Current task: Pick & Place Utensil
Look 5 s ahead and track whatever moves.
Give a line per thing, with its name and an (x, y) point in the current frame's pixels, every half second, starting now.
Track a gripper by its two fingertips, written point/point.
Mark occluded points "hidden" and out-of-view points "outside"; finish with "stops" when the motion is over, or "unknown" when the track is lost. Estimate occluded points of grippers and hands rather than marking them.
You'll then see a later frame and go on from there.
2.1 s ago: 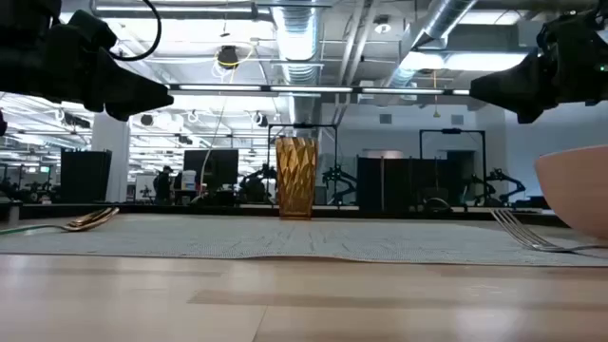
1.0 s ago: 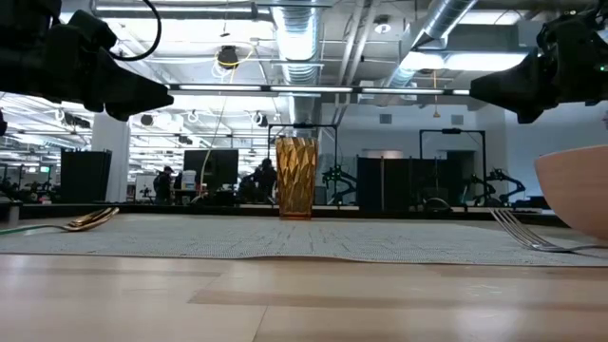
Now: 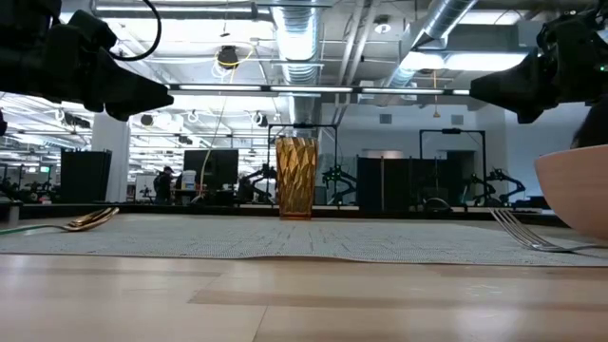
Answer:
left gripper: (173, 101)/(169, 90) (173, 101)/(169, 90) (173, 101)/(169, 90) (173, 101)/(169, 90) (173, 101)/(169, 90) (174, 99)/(169, 89) (174, 90)/(169, 78) (181, 54)/(177, 40) (205, 12)/(202, 0) (217, 10)/(215, 0) (217, 10)/(215, 0)
right gripper: (470, 94)/(471, 83) (470, 94)/(471, 83) (470, 94)/(471, 83) (470, 94)/(471, 83) (470, 94)/(471, 83) (470, 94)/(471, 83) (471, 84)/(473, 69) (477, 43)/(478, 34) (482, 15)/(486, 13) (478, 88)/(486, 80) (515, 122)/(526, 115)

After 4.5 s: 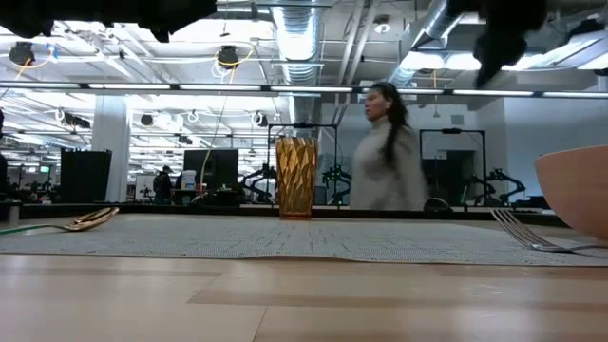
pink bowl: (591, 192) (591, 192) (591, 192) (589, 193) (559, 176) (450, 123) (336, 103) (331, 141) (327, 179) (320, 189) (312, 192)
left gripper: (217, 10)/(215, 0) (217, 10)/(215, 0) (217, 10)/(215, 0) (217, 10)/(215, 0) (217, 10)/(215, 0) (217, 10)/(215, 0) (216, 11)/(215, 1) (216, 14)/(215, 3) (216, 17)/(215, 4) (216, 20)/(214, 6) (216, 23)/(214, 8)
right gripper: (478, 88)/(486, 80) (515, 122)/(526, 115) (552, 156)/(566, 150) (581, 181)/(596, 178) (550, 157)/(561, 155) (457, 115)/(468, 112) (375, 114)/(386, 111) (354, 144)/(364, 141) (334, 174)/(343, 172) (326, 172)/(334, 169) (322, 163)/(330, 159)

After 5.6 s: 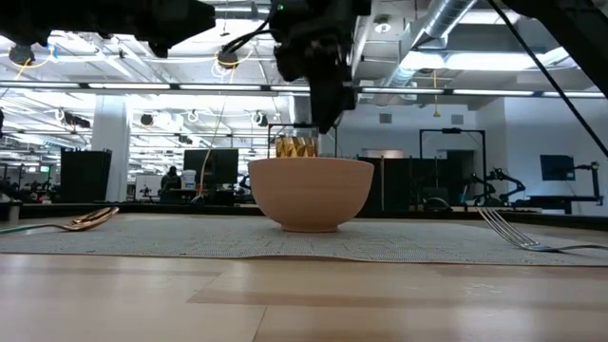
left gripper: (216, 24)/(214, 9) (216, 24)/(214, 9) (215, 22)/(213, 7) (215, 20)/(213, 5) (215, 19)/(213, 3) (217, 22)/(215, 7) (221, 33)/(220, 16) (244, 35)/(245, 19) (214, 68)/(217, 50) (171, 85)/(176, 60) (152, 135)/(160, 119)
right gripper: (320, 134)/(329, 129) (329, 66)/(338, 59) (359, 55)/(367, 48) (389, 44)/(397, 37) (414, 62)/(420, 54) (429, 109)/(431, 97) (437, 132)/(439, 120) (430, 125)/(431, 113) (425, 125)/(425, 113) (413, 138)/(413, 126) (404, 120)/(402, 105)

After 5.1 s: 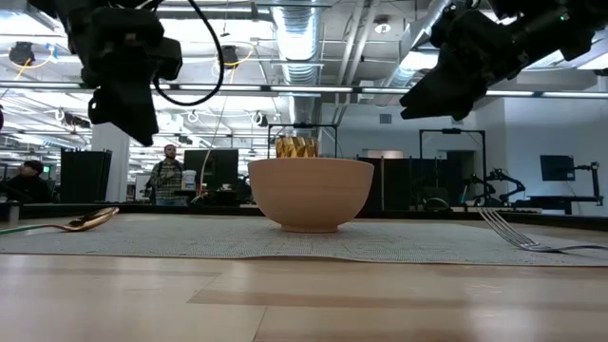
left gripper: (148, 145)/(157, 131) (107, 163)/(119, 152) (41, 182)/(59, 173) (0, 200)/(21, 192) (0, 211)/(20, 200) (0, 221)/(20, 208) (2, 221)/(26, 212) (4, 222)/(32, 215) (9, 224)/(38, 219) (19, 228)/(44, 224) (30, 232)/(50, 229)

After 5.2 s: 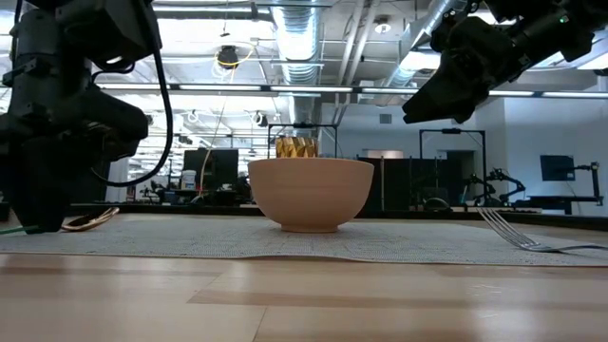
gold spoon with green handle: (55, 225) (106, 173) (157, 120) (214, 81) (252, 73) (242, 85) (249, 118) (258, 133) (267, 154) (282, 164) (289, 164)
left gripper: (34, 234)/(52, 231) (103, 179)/(116, 174) (172, 123)/(180, 118) (237, 82)/(243, 75) (275, 79)/(284, 69) (266, 110)/(278, 95) (265, 140)/(279, 127) (261, 155)/(279, 141) (257, 156)/(279, 141) (255, 152)/(284, 138) (288, 108)/(297, 95)
right gripper: (404, 122)/(402, 106) (404, 121)/(402, 106) (404, 121)/(402, 106) (401, 116)/(399, 102) (397, 109)/(397, 95) (394, 101)/(394, 90) stops

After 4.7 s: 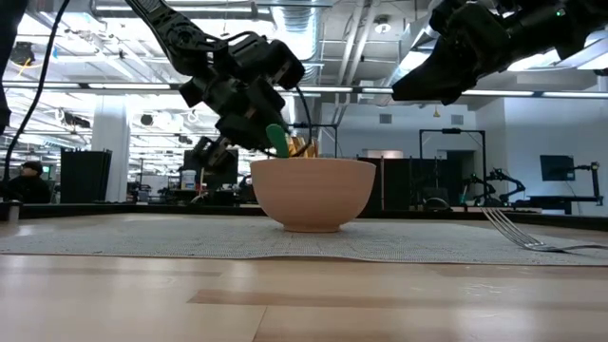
silver fork: (557, 243) (557, 243) (557, 243) (557, 243) (557, 243) (559, 244) (561, 246) (561, 246) (562, 246) (557, 245) (534, 244)
left gripper: (255, 149)/(287, 136) (275, 81)/(285, 70) (253, 44)/(262, 36) (248, 44)/(253, 33) (242, 27)/(246, 15) (242, 23)/(245, 11) stops
right gripper: (393, 99)/(393, 87) (390, 93)/(391, 80) (396, 84)/(396, 65) (456, 91)/(450, 74) (571, 112)/(550, 111) (606, 145)/(606, 136) (590, 198)/(572, 193) (577, 244)/(537, 236) (605, 256)/(572, 251) (603, 268)/(592, 265) (606, 262)/(606, 258)

